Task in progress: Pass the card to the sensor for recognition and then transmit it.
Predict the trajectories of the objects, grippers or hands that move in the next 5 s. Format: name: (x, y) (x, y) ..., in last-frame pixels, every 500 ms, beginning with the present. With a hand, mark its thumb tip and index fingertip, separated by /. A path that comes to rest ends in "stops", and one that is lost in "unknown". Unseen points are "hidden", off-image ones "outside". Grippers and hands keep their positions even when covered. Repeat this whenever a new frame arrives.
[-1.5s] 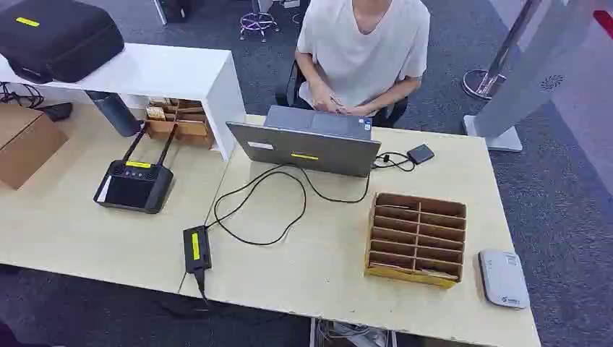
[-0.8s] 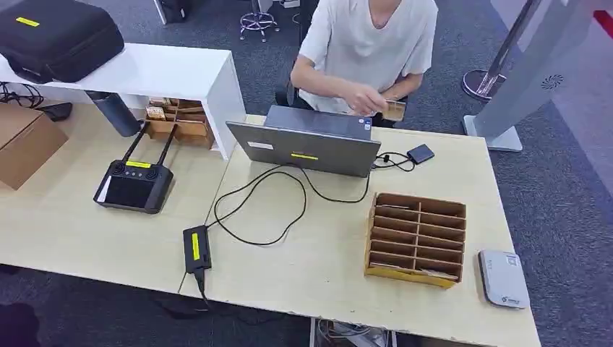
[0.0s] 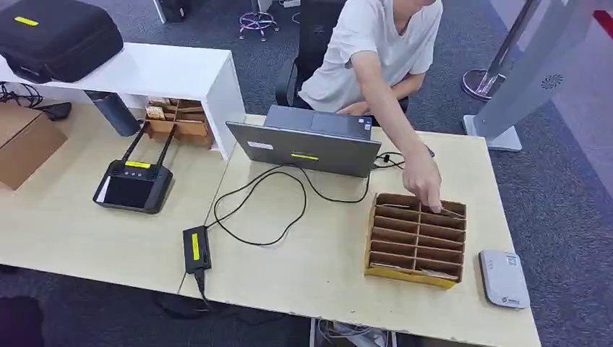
human hand on the left: (433, 205)/(439, 212) (392, 162)/(394, 168) (352, 118)/(349, 124) (337, 109)/(332, 114) (335, 108)/(330, 113) (336, 107)/(331, 112) (337, 107)/(331, 112) (337, 104)/(332, 110) (333, 95)/(331, 104) (326, 107)/(326, 119) (325, 105)/(325, 118)
robot hand: outside outside outside outside outside (588, 221)/(612, 158) (571, 212)/(597, 145) (539, 195)/(569, 124) (497, 173)/(525, 102) (461, 149)/(469, 80) (433, 137)/(434, 70)

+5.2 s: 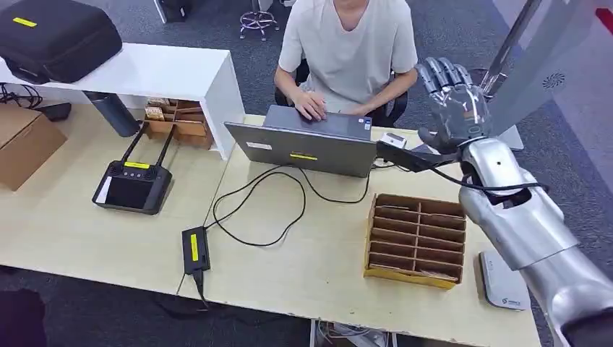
gold card: hidden hidden hidden hidden hidden hidden hidden (398, 124) (398, 117) (401, 104) (414, 102)
human hand on the left: (325, 104)/(325, 117) (326, 105)/(326, 119) (326, 105)/(326, 120) (327, 104)/(328, 120) (327, 105)/(328, 119) (345, 109)/(344, 120) (366, 112)/(365, 122) (387, 116)/(386, 123) (391, 114)/(388, 121) (393, 101)/(391, 109) (405, 100)/(401, 107)
robot hand: (422, 132)/(420, 66) (418, 129)/(412, 65) (413, 125)/(404, 64) (414, 126)/(404, 65) (412, 126)/(403, 66) (411, 128)/(401, 66) (409, 129)/(401, 66) (407, 130)/(400, 65) (406, 125)/(396, 77) (406, 111)/(401, 90) (421, 108)/(419, 94)

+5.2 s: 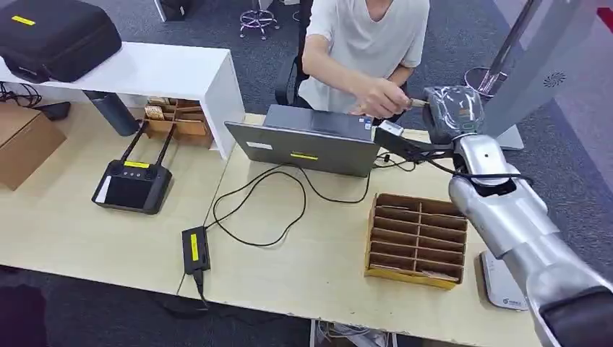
gold card: (420, 103) (442, 112) (485, 133) (500, 162) (516, 190) (521, 221) (512, 244) (514, 254) (524, 268) (534, 279) (535, 289)
human hand on the left: (411, 101)/(405, 108) (370, 70)/(376, 65) (349, 103)/(345, 110) (346, 102)/(341, 110) (343, 102)/(337, 110) (336, 105)/(330, 114) (329, 110)/(324, 121) (331, 102)/(327, 113) (335, 95)/(332, 102) (337, 104)/(332, 109) (338, 107)/(332, 112)
human hand on the right: (356, 107)/(351, 113) (352, 108)/(350, 114) (350, 103)/(346, 110) (347, 104)/(342, 111) (344, 105)/(339, 111) stops
robot hand: (428, 108)/(427, 95) (447, 117)/(447, 104) (489, 140)/(491, 127) (505, 168)/(507, 155) (521, 196)/(523, 183) (525, 227)/(527, 215) (515, 251)/(518, 239) (517, 261)/(521, 250) (527, 275)/(532, 263) (534, 285)/(541, 274) (534, 295)/(542, 285)

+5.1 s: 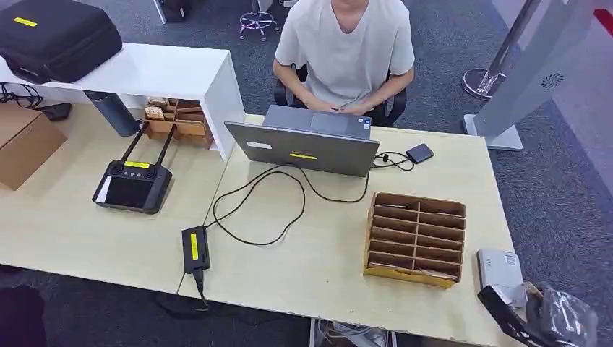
gold card: (534, 291) (535, 292) (534, 287) (547, 226) (547, 173) (527, 129) (507, 86) (473, 167) (464, 179) (408, 115) (339, 104)
human hand on the left: (338, 107)/(332, 112) (339, 107)/(333, 112) (339, 107)/(333, 112) (331, 108)/(326, 113) (324, 108)/(319, 113) (318, 108)/(313, 113) (312, 108)/(307, 113) (310, 107)/(306, 113) (310, 108)/(306, 113) (319, 108)/(314, 113) (334, 99)/(328, 108)
human hand on the right: (342, 107)/(336, 112) (343, 107)/(338, 112) (343, 107)/(338, 112) (350, 100)/(345, 109) (378, 93)/(374, 105) (440, 87)/(436, 98) (502, 81)/(499, 92) (488, 84)/(488, 98) (453, 180)/(470, 188) (404, 106)/(405, 126) (344, 102)/(339, 109)
robot hand: (533, 296)/(541, 287) (533, 297)/(541, 288) (533, 291)/(541, 282) (545, 231)/(555, 221) (546, 179)/(555, 168) (530, 137)/(534, 124) (514, 96)/(512, 81) (480, 113)/(479, 50) (480, 115)/(479, 52) (483, 116)/(488, 47) (482, 135)/(497, 63)

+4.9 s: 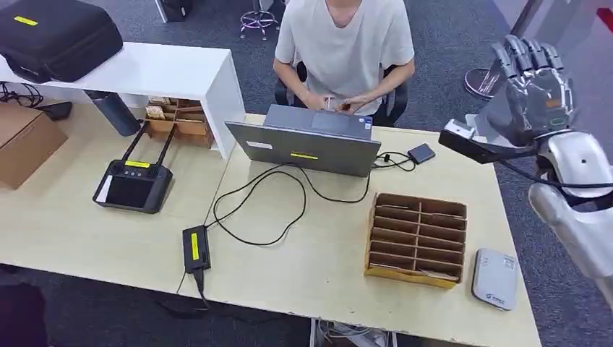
human hand on the left: (331, 97)/(326, 107) (346, 106)/(339, 112) (340, 104)/(334, 111) (337, 106)/(331, 112) stops
robot hand: (484, 120)/(496, 46) (476, 196)/(503, 128) (452, 259)/(488, 189) (449, 282)/(471, 211) (445, 287)/(462, 215) (438, 299)/(457, 231) (430, 302)/(453, 236) (433, 301)/(457, 240) (440, 297)/(465, 241) (452, 287)/(480, 236) (452, 289)/(483, 240)

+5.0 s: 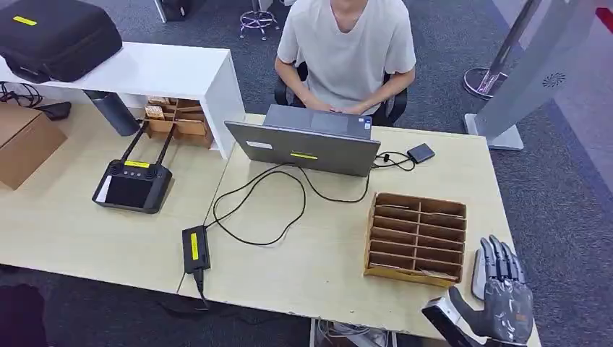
robot hand: (452, 289)/(483, 240) (443, 293)/(473, 244) (431, 299)/(457, 247) (435, 300)/(457, 247) (449, 302)/(471, 250) (458, 299)/(480, 249) (451, 283)/(479, 233) (437, 284)/(463, 232) (428, 288)/(449, 235) (427, 289)/(445, 237) (426, 291)/(442, 239)

